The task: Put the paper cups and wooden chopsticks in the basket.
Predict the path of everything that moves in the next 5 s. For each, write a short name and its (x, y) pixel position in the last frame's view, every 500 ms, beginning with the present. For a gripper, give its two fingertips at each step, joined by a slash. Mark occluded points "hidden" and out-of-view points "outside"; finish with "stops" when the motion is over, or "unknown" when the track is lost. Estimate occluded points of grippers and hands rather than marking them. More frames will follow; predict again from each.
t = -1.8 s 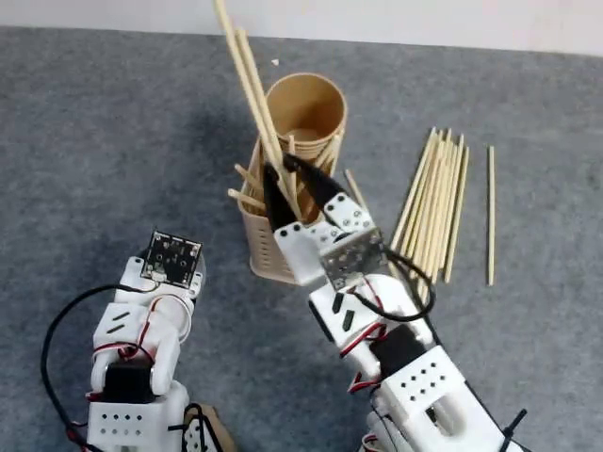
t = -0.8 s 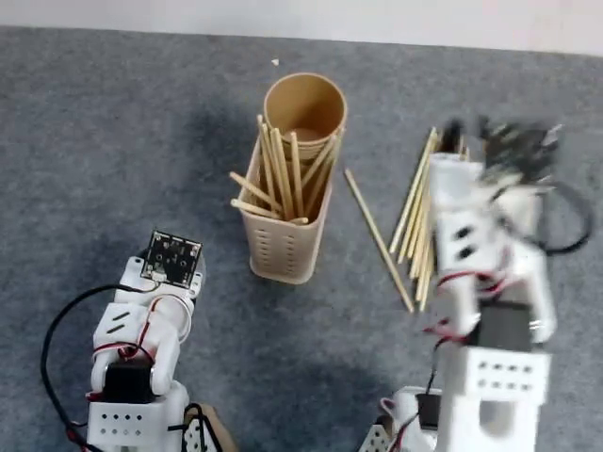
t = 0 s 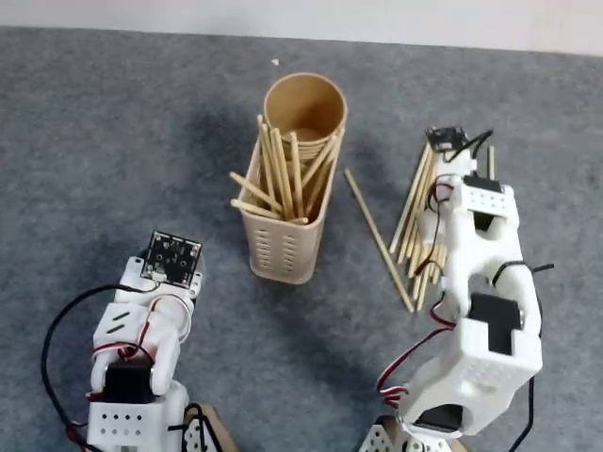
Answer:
wooden chopstick: (451, 202) (450, 202) (479, 80) (339, 73) (278, 104) (250, 195) stops
wooden chopstick: (445, 213) (448, 213) (464, 113) (335, 102) (284, 130) (282, 185) stops
wooden chopstick: (439, 213) (445, 213) (458, 127) (340, 250) (357, 218) stops
wooden chopstick: (428, 226) (428, 226) (428, 226) (428, 226) (428, 226) (428, 226) (428, 226) (428, 226) (429, 226) (435, 221) (443, 169)
right gripper: (433, 209)/(462, 211) (444, 207)/(455, 208) (454, 135)/(468, 135) (321, 110)/(341, 104) (279, 179)/(296, 169) (310, 156)/(335, 142) (436, 191)/(465, 188) (443, 207)/(471, 207) (426, 210)/(451, 210) (430, 206)/(444, 206) (442, 170)/(452, 170)

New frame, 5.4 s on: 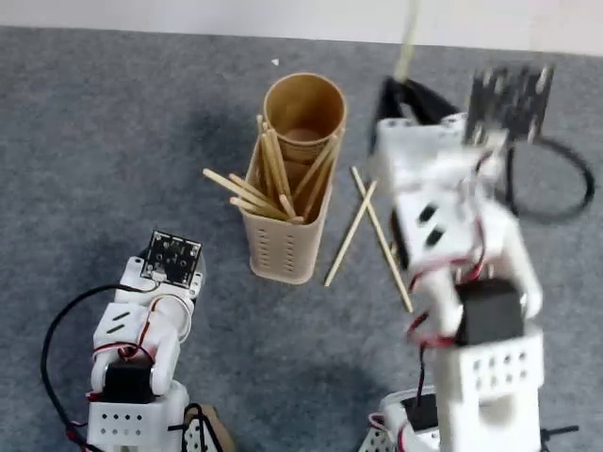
wooden chopstick: (399, 83) (329, 114) (308, 164) (314, 188) stops
wooden chopstick: hidden (419, 203) (419, 203) (419, 203) (421, 177) (424, 133) (427, 89) (377, 83) (314, 88) (291, 89) (285, 122)
wooden chopstick: hidden (438, 234) hidden (438, 234) (436, 209) (432, 167) (428, 126) (378, 122) (317, 128) (297, 129) (311, 154)
right gripper: (389, 80)/(403, 80) (322, 122)/(341, 118) (360, 129)/(392, 121) (412, 165)/(448, 161) (418, 184)/(447, 184) (419, 170)/(441, 170) (420, 155)/(435, 155) (370, 152)/(384, 150) (306, 150)/(323, 146) (284, 147)/(303, 142) (314, 159)/(348, 155)

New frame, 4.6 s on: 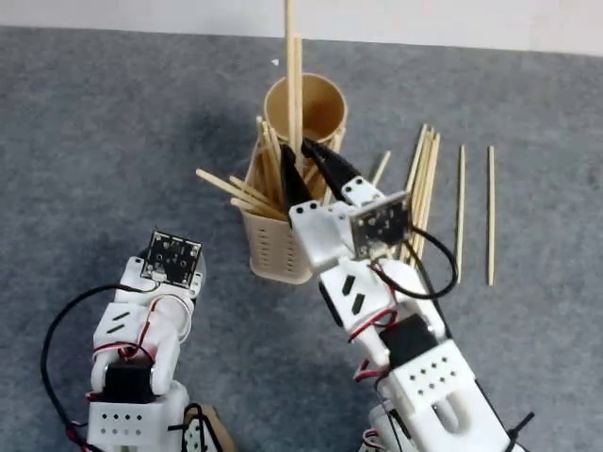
wooden chopstick: (245, 197) (257, 202) (264, 204) stops
wooden chopstick: (291, 89) (284, 131) (280, 155) stops
wooden chopstick: (299, 128) (314, 161) (323, 181) stops
right gripper: (285, 146)/(304, 141) (322, 162)/(359, 159) (356, 202)/(404, 201) (356, 207)/(404, 209) (357, 226)/(405, 229) (388, 213)/(435, 219) (432, 208)/(476, 215) (462, 208)/(504, 214) (458, 204)/(500, 210) (455, 201)/(496, 205) (453, 202)/(491, 206)

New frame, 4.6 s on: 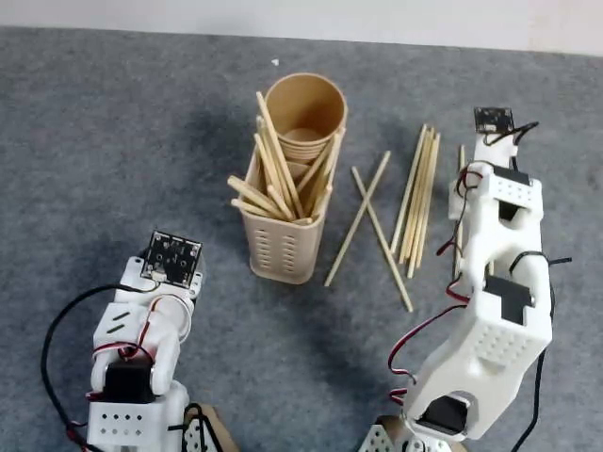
wooden chopstick: (280, 155) (280, 155) (280, 155) (280, 155) (280, 155) (280, 155) (280, 157) (279, 164) (280, 175) stops
wooden chopstick: (460, 214) (460, 214) (460, 214) (461, 213) (464, 187) (435, 89) (332, 86) (308, 140) (300, 166) stops
wooden chopstick: (491, 216) (488, 215) (486, 215) (481, 214) (469, 189) (435, 93) (332, 93) (302, 157) (294, 172) stops
right gripper: (454, 201)/(495, 204) (453, 203)/(490, 206) (451, 205)/(486, 208) (453, 205)/(481, 208) (461, 182)/(472, 184) (419, 95)/(435, 97) (320, 78)/(341, 77) (299, 119)/(333, 108) (388, 128)/(433, 121) (396, 199)/(438, 199) (402, 212)/(436, 213)

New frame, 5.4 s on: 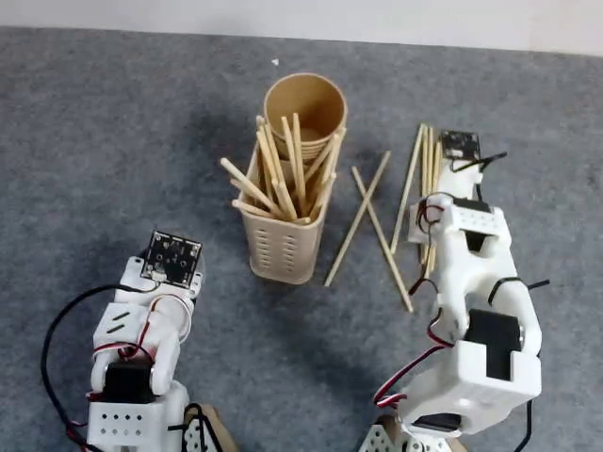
wooden chopstick: (425, 195) (425, 195) (425, 195) (426, 195) (431, 195) (435, 192) (423, 173) (386, 135) (350, 97) (285, 94) (248, 121)
wooden chopstick: (431, 193) (431, 193) (431, 193) (431, 193) (433, 193) (436, 191) (427, 188) (396, 188) (366, 188) (360, 188) (360, 188)
wooden chopstick: (433, 210) (433, 210) (433, 210) (434, 210) (435, 209) (438, 206) (427, 187) (391, 153) (354, 120) (294, 118) (272, 154)
wooden chopstick: (437, 202) (440, 202) (444, 202) (443, 202) (441, 202) (442, 199) (431, 197) (400, 206) (369, 215) (303, 323) (274, 374)
right gripper: (420, 217)/(451, 219) (426, 209)/(460, 212) (429, 216)/(461, 219) (425, 207)/(458, 209) (426, 209)/(450, 212) (430, 203)/(445, 204) (419, 182)/(433, 181) (381, 158)/(398, 155) (343, 134)/(363, 129) (290, 143)/(308, 136) (301, 131)/(327, 121)

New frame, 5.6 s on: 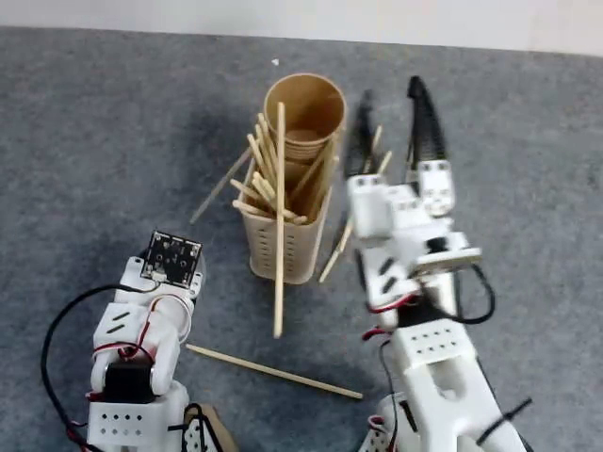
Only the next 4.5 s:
wooden chopstick: (232, 170) (232, 170) (232, 170) (232, 170) (232, 170) (232, 170) (232, 170) (231, 163) (230, 155) (230, 155)
wooden chopstick: (280, 220) (260, 259) (240, 297) (232, 313) stops
left gripper: (162, 299)/(171, 301) (155, 299)/(164, 301) (147, 299)/(157, 301) (140, 281)/(151, 283) (132, 250)/(145, 253) (124, 218)/(139, 223) (181, 192)/(206, 209) (174, 170)/(202, 185) (167, 148)/(198, 161) (190, 161)/(216, 175)
right gripper: (367, 92)/(415, 78) (382, 174)/(424, 164) (397, 255)/(434, 251) (407, 293)/(442, 292) (414, 302)/(448, 303) (421, 311)/(454, 315) stops

